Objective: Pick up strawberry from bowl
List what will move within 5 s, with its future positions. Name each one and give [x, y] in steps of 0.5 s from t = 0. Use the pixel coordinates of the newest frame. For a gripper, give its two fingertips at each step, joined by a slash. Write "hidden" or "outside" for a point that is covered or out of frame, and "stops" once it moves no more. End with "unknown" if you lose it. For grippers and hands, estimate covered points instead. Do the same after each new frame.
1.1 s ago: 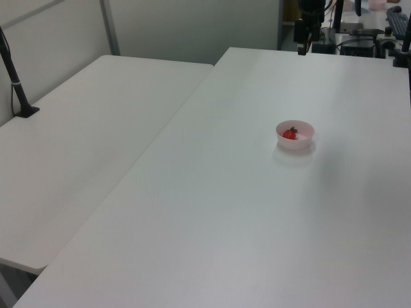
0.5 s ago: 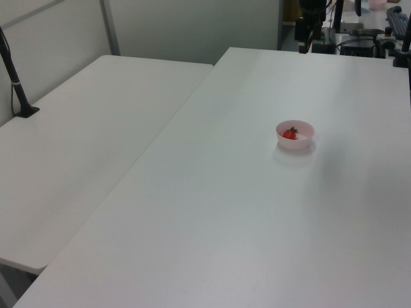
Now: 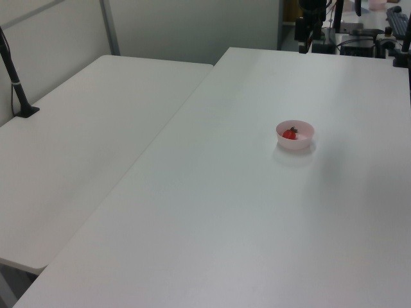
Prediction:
red strawberry: [290, 134] [290, 134] [290, 134] [290, 134] [290, 134] [290, 134] [290, 134] [290, 134] [291, 134] [293, 131] [293, 121]
gripper: [316, 40]/[304, 53] [316, 41]/[304, 54] [313, 53]/[300, 66] [307, 78]/[294, 90] [307, 100]/[290, 109] [305, 117]/[283, 121] [304, 126]/[284, 128] [303, 133]/[284, 135] [300, 138]/[282, 140] [297, 139]/[286, 141] [301, 125]/[289, 127]

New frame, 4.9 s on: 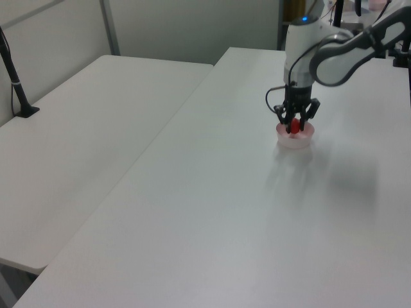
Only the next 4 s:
red strawberry: [295, 126] [290, 106] [280, 97] [283, 99] [284, 108] [283, 106] stops
gripper: [300, 131]/[289, 133] [294, 109]/[283, 112] [284, 100]/[275, 103] [288, 101]/[280, 105] [295, 104]/[284, 110] [293, 99]/[279, 105] [289, 75]/[270, 86] [299, 57]/[285, 70] [314, 45]/[304, 60]

